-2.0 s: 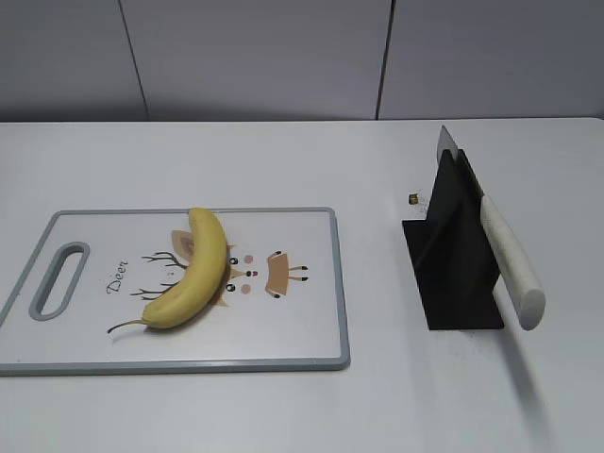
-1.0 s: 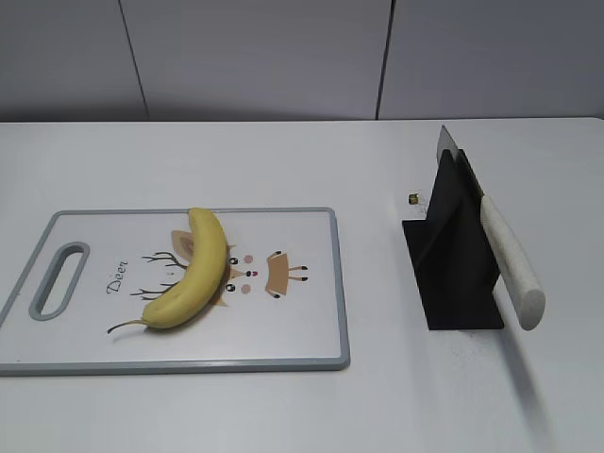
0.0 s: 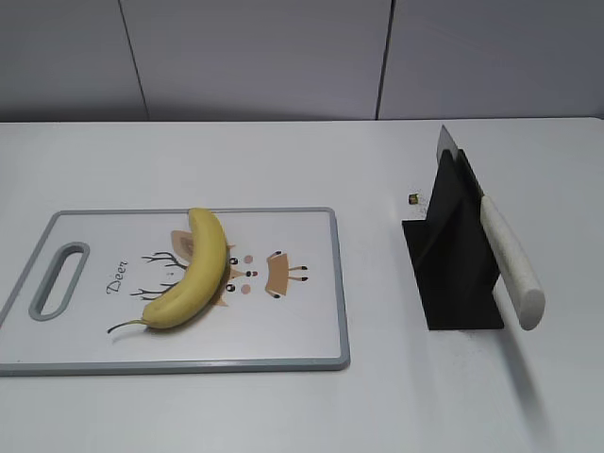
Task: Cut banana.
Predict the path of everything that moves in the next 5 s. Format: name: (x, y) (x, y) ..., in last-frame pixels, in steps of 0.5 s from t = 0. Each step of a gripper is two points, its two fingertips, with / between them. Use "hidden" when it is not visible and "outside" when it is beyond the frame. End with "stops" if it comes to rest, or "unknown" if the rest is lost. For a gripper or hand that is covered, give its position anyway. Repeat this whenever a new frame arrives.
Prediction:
white-handled knife: (494, 232) (494, 232) (494, 232) (494, 232) (494, 232) (494, 232) (494, 232) (494, 229) (503, 217) (530, 153) (511, 104)
robot's right gripper: outside outside outside (555, 250)/outside (492, 277)/(562, 268) (482, 291)/(550, 282) (484, 305)/(532, 299) (494, 302)/(514, 301) (501, 283)/(521, 283) (540, 238)/(562, 240) (575, 208)/(595, 204)

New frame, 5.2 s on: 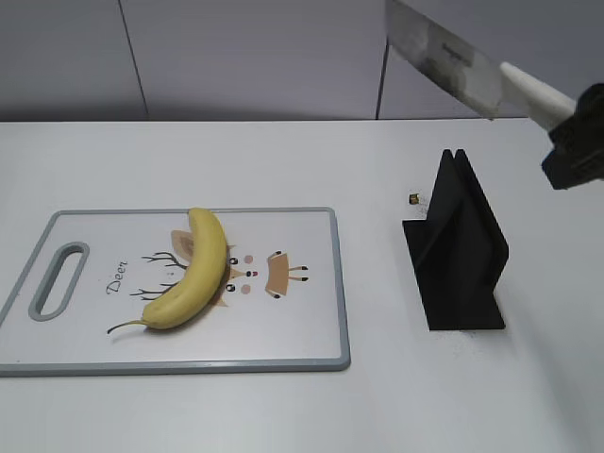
white-handled knife: (496, 87) (339, 125) (222, 184) (175, 196) (155, 193) (168, 221) (191, 245) (203, 268) (207, 277) (210, 285) (210, 289)
robot's left gripper: outside outside outside (44, 174)/(26, 239) (48, 209)/(45, 221) (62, 212)/(62, 213) (83, 247)/(83, 247) (103, 278)/(103, 278) (115, 297)/(115, 298) (119, 296)/(119, 297) (122, 304)/(122, 305)
robot's right gripper: (559, 179)/(577, 172) (452, 177)/(457, 162) (373, 224)/(370, 208) (295, 219)/(293, 205) (284, 214)/(284, 200) (278, 260)/(282, 246) (304, 297)/(308, 282) (314, 299)/(316, 284) (315, 318)/(318, 304) (315, 314)/(318, 300) (316, 324)/(319, 310)

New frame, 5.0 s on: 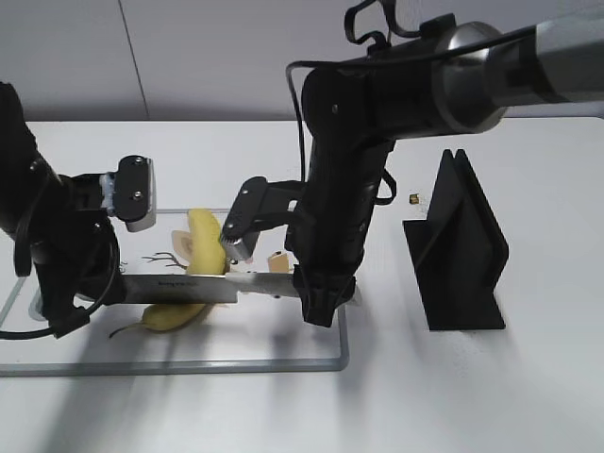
white-handled knife: (210, 288) (211, 301) (211, 303) (211, 306) (212, 303) (212, 296) (206, 263) (200, 226) (196, 190) (225, 167) (255, 106)
robot's left gripper: (121, 303)/(121, 304) (127, 312)/(127, 313) (125, 314)/(125, 315) (124, 316)/(124, 317) (124, 319)/(124, 320) (126, 325)/(126, 326) (116, 304)/(116, 304) (93, 256)/(93, 256) (62, 170)/(64, 215) outside/(35, 124) outside
robot's right gripper: (316, 323)/(319, 308) (319, 335)/(322, 321) (324, 340)/(326, 326) (325, 341)/(327, 327) (327, 346)/(329, 332) (318, 316)/(320, 303) (315, 306)/(317, 293) (313, 249)/(315, 234) (313, 216)/(315, 203) (321, 191)/(325, 177) (312, 156)/(326, 147)

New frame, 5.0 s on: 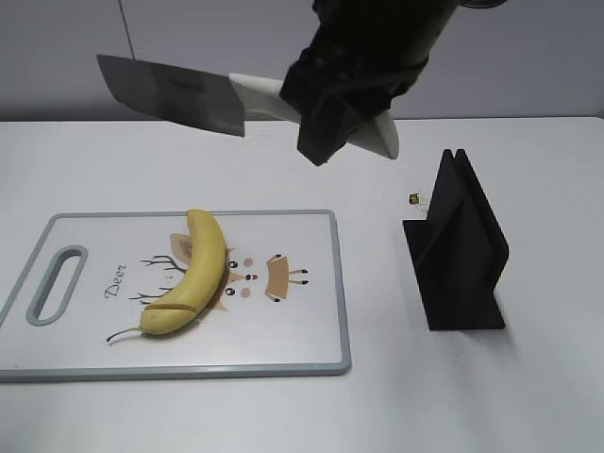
white-handled knife: (245, 106) (363, 106) (508, 98) (530, 154) (519, 165) (502, 199) (496, 215) (492, 224) stops
robot's right gripper: (311, 155)/(324, 146) (382, 177)/(400, 171) (532, 175)/(553, 172) (548, 228)/(570, 229) (524, 236)/(544, 237) (503, 262)/(522, 262) (501, 273)/(522, 273) (468, 240)/(547, 235) (602, 261)/outside outside outside

